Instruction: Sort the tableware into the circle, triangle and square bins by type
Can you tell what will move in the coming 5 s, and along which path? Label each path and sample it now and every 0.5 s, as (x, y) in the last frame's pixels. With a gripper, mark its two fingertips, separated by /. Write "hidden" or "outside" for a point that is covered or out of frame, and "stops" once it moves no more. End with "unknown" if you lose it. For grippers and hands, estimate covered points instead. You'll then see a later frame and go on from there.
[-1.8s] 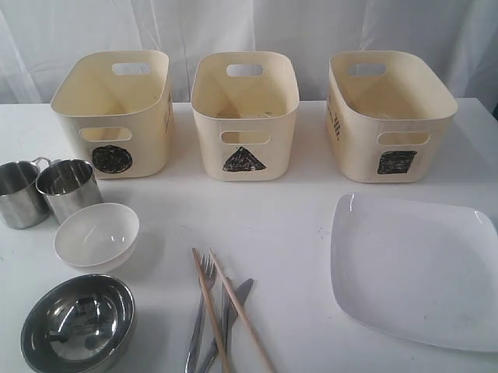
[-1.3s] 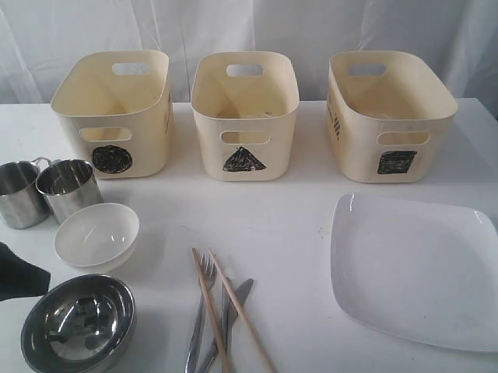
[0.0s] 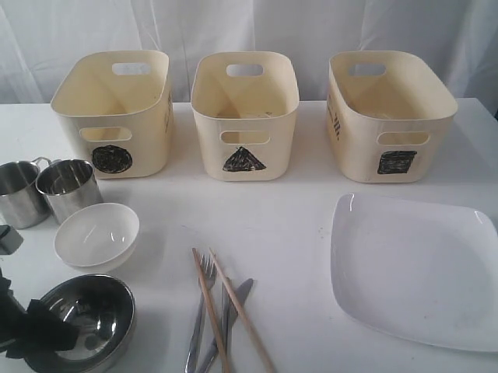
steel bowl: (79, 325) (74, 212) (70, 99) (74, 22) (111, 85) (129, 113) stops
robot's left gripper: (45, 339)/(81, 337) (86, 327)/(94, 327) (19, 66)/(32, 67) outside (99, 28)/(130, 50) outside outside outside outside outside outside/(12, 187)

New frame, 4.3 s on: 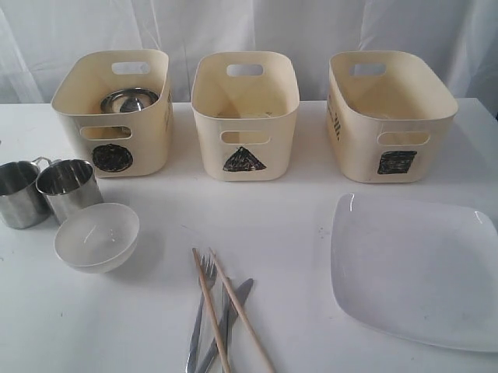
steel mug: (21, 194) (21, 194) (21, 194) (21, 194) (13, 194) (7, 125) (48, 42) (108, 78) (133, 85) stops
steel mug: (70, 192) (70, 192) (70, 192) (70, 192) (76, 193) (85, 195) stops
white bowl: (97, 238) (97, 238) (97, 238) (97, 238) (98, 242) (101, 247) stops
robot's left gripper: outside outside outside/(15, 184) outside/(29, 178) (5, 204)/(15, 203) outside (67, 20)/(78, 22) (71, 78)/(114, 84) (59, 43)/(76, 45) (33, 120)/(36, 120) (29, 178)/(74, 176)

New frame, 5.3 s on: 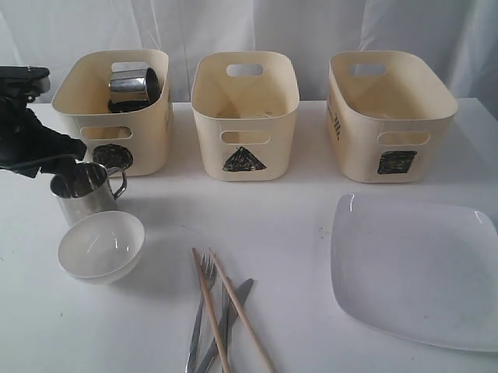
steel mug: (86, 195) (86, 195) (79, 205) (57, 189) (26, 154) (53, 21) (82, 54) (98, 99) (111, 136) stops
robot's left gripper: (42, 173)/(87, 170) (49, 187)/(90, 188) (63, 203)/(72, 204) (30, 192)/(39, 193) outside/(2, 138) outside (78, 43)/(85, 46) (52, 58)/(89, 62) (4, 51)/(29, 52) (60, 197)/(63, 196) (61, 231)/(64, 231)

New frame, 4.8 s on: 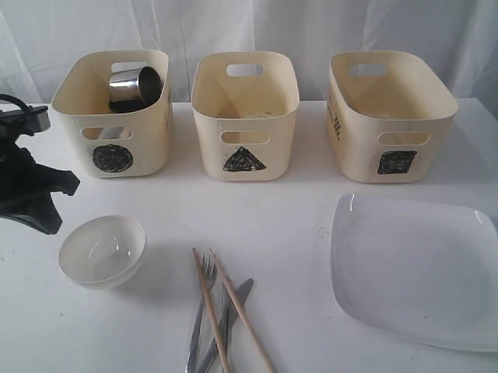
white bowl: (103, 253) (103, 253) (103, 253) (103, 253) (95, 238) (77, 143) (68, 34) (85, 64) (105, 91) (129, 107) (129, 107)
robot's left gripper: (62, 227)/(65, 226) (61, 225)/(67, 225) (37, 218)/(95, 218) (59, 259)/(110, 251) (85, 261)/(95, 260) (63, 134)/(72, 134) (34, 13)/(44, 12) (82, 61)/(92, 64) (65, 37)/(108, 47) (42, 43)/(45, 43) outside

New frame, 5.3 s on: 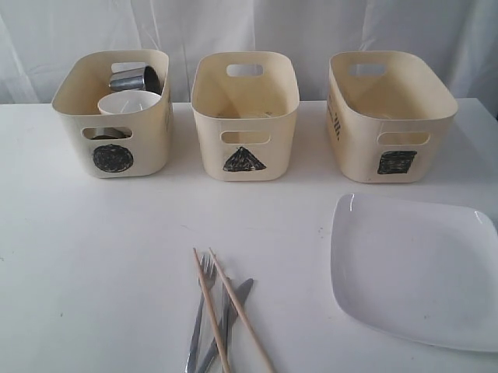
robot's right gripper: outside outside outside outside outside outside outside outside outside (314, 206)/(314, 206) (260, 296)/(260, 296)

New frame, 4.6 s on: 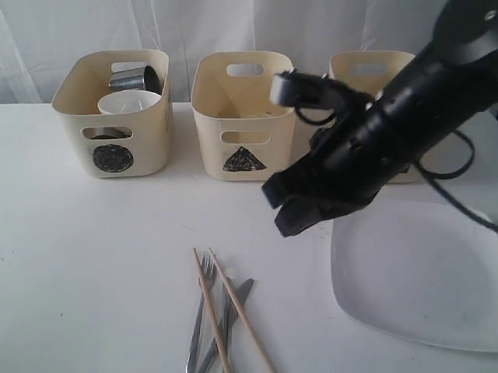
wooden chopstick: (242, 312) (242, 312) (242, 312) (247, 312) (260, 311) (243, 244) (266, 87) (263, 28) (239, 50) (235, 83) (235, 115)
steel fork: (200, 311) (200, 311) (200, 311) (200, 311) (192, 309) (186, 308) stops
robot's right gripper: (283, 226)/(283, 226) (259, 308)/(260, 308) (227, 321)/(253, 297) (236, 336)/(261, 314) (252, 322)/(256, 318) (230, 248)/(236, 244) (255, 71)/(260, 67) outside (225, 45)/(230, 42) (234, 82)/(259, 63) (298, 58)/(332, 41)

